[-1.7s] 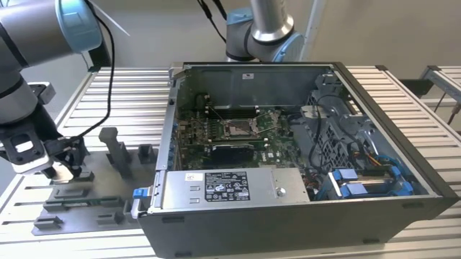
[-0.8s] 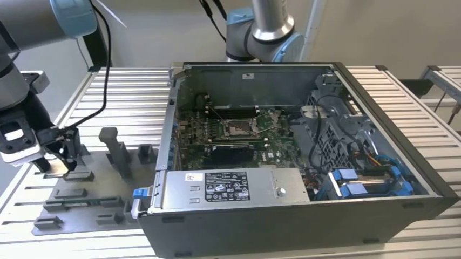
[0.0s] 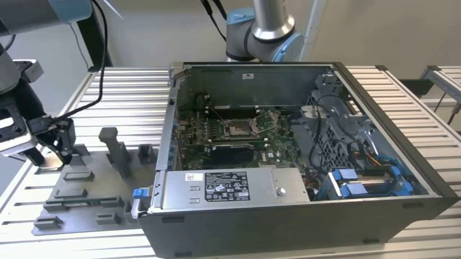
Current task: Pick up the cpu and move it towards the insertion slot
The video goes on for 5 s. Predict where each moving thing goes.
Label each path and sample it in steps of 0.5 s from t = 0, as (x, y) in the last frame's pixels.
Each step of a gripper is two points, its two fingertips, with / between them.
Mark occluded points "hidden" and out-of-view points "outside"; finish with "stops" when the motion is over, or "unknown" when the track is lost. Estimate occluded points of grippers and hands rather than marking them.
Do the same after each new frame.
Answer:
square metallic CPU: (50, 160) (47, 157) (44, 153) (40, 149) (36, 144) (31, 139) (27, 133) (21, 127) (16, 121) (14, 118) (13, 117)
gripper: (51, 160)/(51, 160) (48, 156)/(48, 156) (45, 152)/(45, 152) (42, 147)/(42, 147) (39, 142)/(39, 142) (35, 137)/(35, 137) (30, 131)/(30, 131) (26, 125)/(26, 125) (21, 118)/(21, 118) (19, 115)/(19, 115) (19, 115)/(19, 115)

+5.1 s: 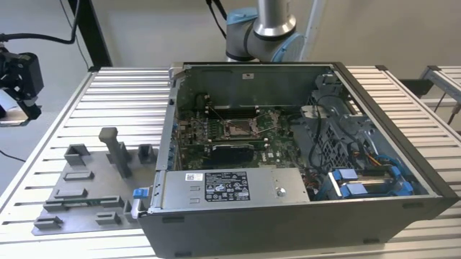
square metallic CPU: (13, 117) (22, 116) (31, 116) (40, 116) (48, 116) (56, 116) (63, 115) (71, 115) (78, 115) (85, 115) (91, 115)
gripper: (19, 115)/(19, 115) (27, 115)/(27, 115) (38, 115)/(38, 115) (47, 115)/(47, 115) (55, 115)/(55, 115) (63, 115)/(63, 115) (71, 115)/(71, 115) (79, 115)/(79, 115) (85, 115)/(85, 115) (91, 115)/(91, 115) (96, 115)/(96, 115)

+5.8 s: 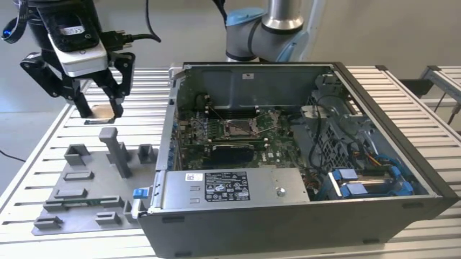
square metallic CPU: (101, 114) (111, 114) (120, 114) (130, 113) (139, 113) (148, 112) (157, 112) (166, 112) (175, 111) (183, 111) (191, 111)
gripper: (107, 115)/(107, 115) (116, 115)/(116, 115) (125, 115)/(125, 115) (135, 115)/(135, 115) (144, 115)/(144, 115) (153, 115)/(153, 115) (162, 115)/(162, 115) (171, 115)/(171, 115) (179, 115)/(179, 115) (187, 114)/(187, 114) (195, 114)/(195, 114)

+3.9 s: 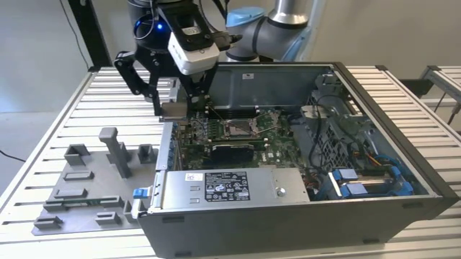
square metallic CPU: (174, 112) (182, 111) (190, 111) (198, 111) (206, 110) (215, 110) (225, 110) (234, 109) (242, 109) (249, 109) (257, 109)
gripper: (178, 115)/(178, 115) (186, 114)/(186, 114) (193, 114)/(193, 114) (201, 114)/(201, 114) (208, 114)/(208, 114) (217, 114)/(217, 114) (227, 114)/(227, 114) (236, 114)/(236, 114) (245, 114)/(245, 114) (251, 114)/(251, 114) (258, 114)/(258, 114)

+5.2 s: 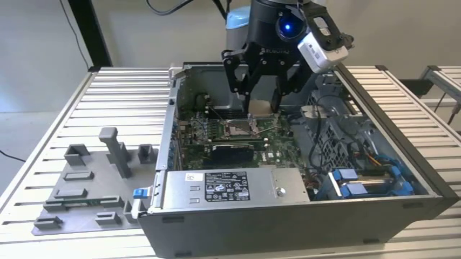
square metallic CPU: (261, 109) (262, 108) (263, 107) (262, 105) (261, 103) (260, 101) (259, 97) (257, 92) (255, 86) (254, 81) (252, 77)
gripper: (260, 114)/(260, 114) (262, 114)/(262, 114) (262, 114)/(262, 114) (262, 114)/(262, 114) (261, 111)/(261, 111) (260, 106)/(260, 106) (258, 101)/(258, 101) (257, 95)/(257, 95) (255, 90)/(255, 90) (253, 84)/(253, 84) (252, 80)/(252, 80)

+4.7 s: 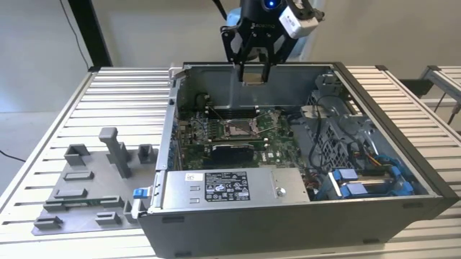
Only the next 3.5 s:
square metallic CPU: (253, 79) (252, 75) (250, 71) (249, 69) stops
gripper: (253, 82)/(253, 82) (251, 78)/(251, 78) (250, 74)/(250, 74) (249, 71)/(249, 71) stops

